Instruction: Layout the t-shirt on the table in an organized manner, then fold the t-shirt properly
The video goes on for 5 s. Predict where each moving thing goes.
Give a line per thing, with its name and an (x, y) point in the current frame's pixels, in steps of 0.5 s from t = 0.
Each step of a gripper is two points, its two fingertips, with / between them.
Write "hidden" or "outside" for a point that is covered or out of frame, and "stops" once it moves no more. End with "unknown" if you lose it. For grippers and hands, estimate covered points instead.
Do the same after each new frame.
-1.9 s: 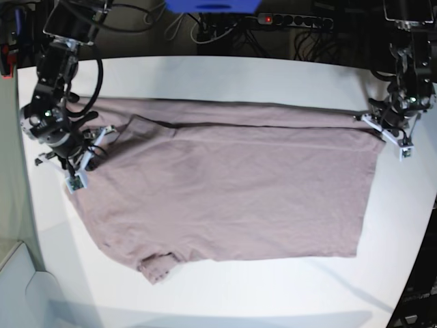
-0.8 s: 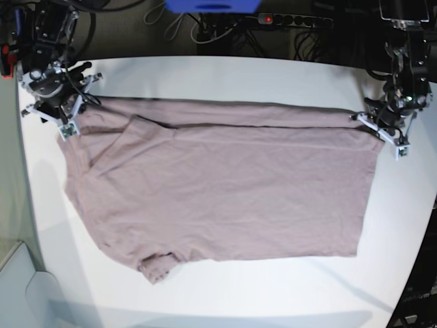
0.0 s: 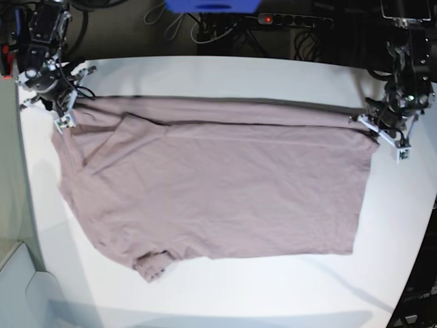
mauve t-shirt: (213, 179) (214, 200) (214, 187) (213, 170) (212, 153) (211, 148) stops
robot's left gripper: (374, 133)/(373, 133) (383, 183)/(382, 183) (381, 158)/(380, 158) (374, 116)/(372, 116) (371, 93)/(370, 93) (372, 90)/(370, 90) (377, 87)/(367, 86) (401, 89)/(390, 90) (431, 109)/(411, 119) outside/(424, 111) outside/(430, 113)
robot's right gripper: (71, 104)/(70, 105) (62, 172)/(61, 173) (70, 150)/(69, 152) (78, 83)/(76, 84) (65, 76)/(64, 77) (70, 67)/(69, 68) (73, 57)/(60, 66) (31, 82)/(17, 88) (23, 167)/(7, 170) (85, 212)/(73, 219) (121, 218)/(102, 226)

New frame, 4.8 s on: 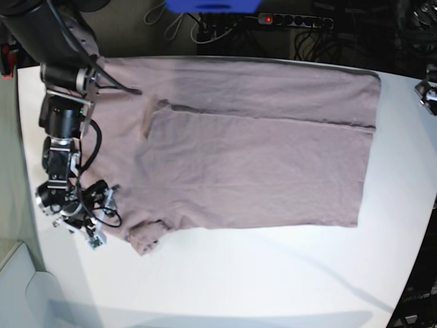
mauve t-shirt: (210, 146) (210, 146) (210, 146) (208, 147) (208, 147) (209, 147) (210, 147) (212, 144) (215, 137) (217, 126) (218, 111)
robot's left gripper: outside/(430, 109) outside/(430, 113) outside/(434, 130) (436, 183)/(414, 201) (381, 217)/(353, 221) (364, 212)/(336, 216) (347, 212)/(345, 212) (344, 216)/(342, 216) (371, 212)/(370, 213) (369, 188)/(368, 188) (381, 150)/(379, 150)
robot's right gripper: (113, 211)/(94, 220) (101, 227)/(81, 231) (101, 213)/(83, 216) (93, 211)/(92, 211) (97, 210)/(95, 210) (99, 210)/(98, 210) (101, 211)/(100, 211) (90, 216)/(88, 216) (84, 211)/(82, 212) (75, 183)/(73, 184) (79, 151)/(77, 152)

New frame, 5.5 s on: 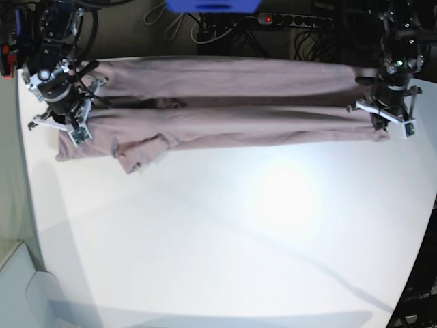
robot's left gripper: (378, 129)/(376, 129) (375, 115)/(373, 115) (376, 114)/(370, 116) (379, 112)/(362, 117) (379, 113)/(361, 118) (380, 112)/(354, 119) (381, 112)/(354, 119) (380, 112)/(354, 119) (381, 115)/(354, 122) stops
robot's right gripper: (84, 127)/(82, 128) (91, 108)/(89, 109) (95, 108)/(87, 112) (78, 121)/(60, 130) (124, 158)/(104, 170) (135, 148)/(115, 160) (140, 151)/(123, 161) (121, 154)/(120, 154) (114, 109)/(113, 110) (98, 99)/(96, 100) (91, 103)/(76, 109)

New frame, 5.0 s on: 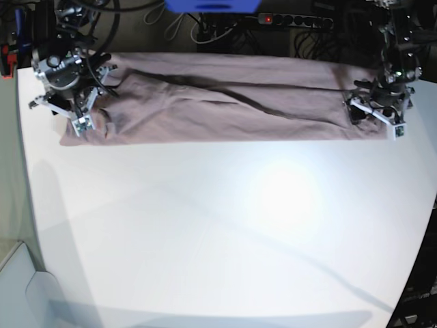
mauve t-shirt: (218, 99) (217, 99) (217, 99) (217, 99) (218, 100) (220, 100) (220, 100) (220, 100) (220, 103) (220, 104) (207, 104)
robot's left gripper: (378, 116)/(351, 121) (371, 118)/(343, 120) (371, 118)/(343, 119) (382, 116)/(355, 120) (382, 116)/(355, 119) (386, 126)/(357, 129) (391, 109)/(364, 113) (393, 105)/(366, 110) (372, 113)/(364, 114) (367, 117)/(364, 118) (351, 131)/(348, 131)
robot's right gripper: (91, 103)/(76, 109) (105, 116)/(89, 121) (103, 127)/(89, 132) (81, 124)/(67, 128) (84, 122)/(70, 125) (84, 123)/(71, 127) stops

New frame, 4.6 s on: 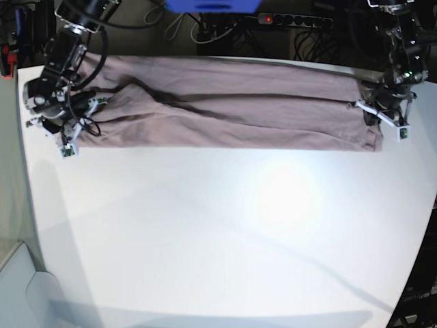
mauve t-shirt: (220, 104) (204, 104) (189, 105) (180, 105) (181, 105) (182, 105) (182, 105) (182, 105) (181, 105) (178, 106) (175, 107)
robot's left gripper: (367, 119)/(364, 119) (340, 134)/(337, 134) (222, 125)/(218, 123) (194, 115)/(191, 113) (194, 114)/(192, 112) (205, 143)/(162, 117) (266, 140)/(222, 120) (210, 114)/(174, 80) (306, 124)/(265, 104) (300, 123)/(262, 106) (302, 124)/(263, 107)
robot's right gripper: (85, 124)/(71, 128) (85, 126)/(71, 130) (85, 127)/(71, 130) (85, 127)/(71, 130) (89, 128)/(75, 132) (92, 129)/(78, 133) (92, 129)/(78, 133) (93, 129)/(79, 133) (88, 131)/(71, 136) (81, 131)/(55, 137) (78, 113)/(52, 115)

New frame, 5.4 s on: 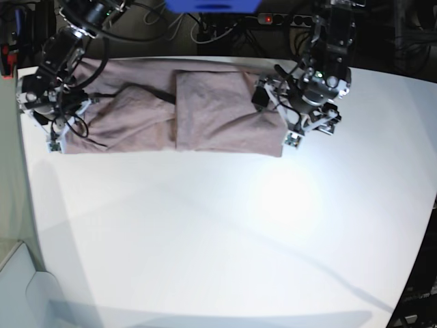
mauve t-shirt: (175, 107) (171, 110) (172, 113) (191, 113) (210, 114) (219, 111) (221, 110) (223, 111) stops
robot's left gripper: (302, 124)/(263, 107) (308, 135)/(268, 116) (333, 130)/(291, 116) (361, 113)/(322, 107) (332, 117)/(292, 109) (327, 117)/(287, 108) (345, 118)/(303, 110) (388, 102)/(347, 100) (392, 92)/(352, 91) stops
robot's right gripper: (80, 114)/(62, 116) (66, 118)/(65, 118) (88, 132)/(86, 132) (140, 134)/(138, 135) (196, 134)/(195, 136) (258, 108)/(256, 110) (262, 115)/(261, 117) (269, 117)/(268, 119) (281, 112)/(275, 127) (281, 100)/(272, 122) (278, 88)/(270, 108)

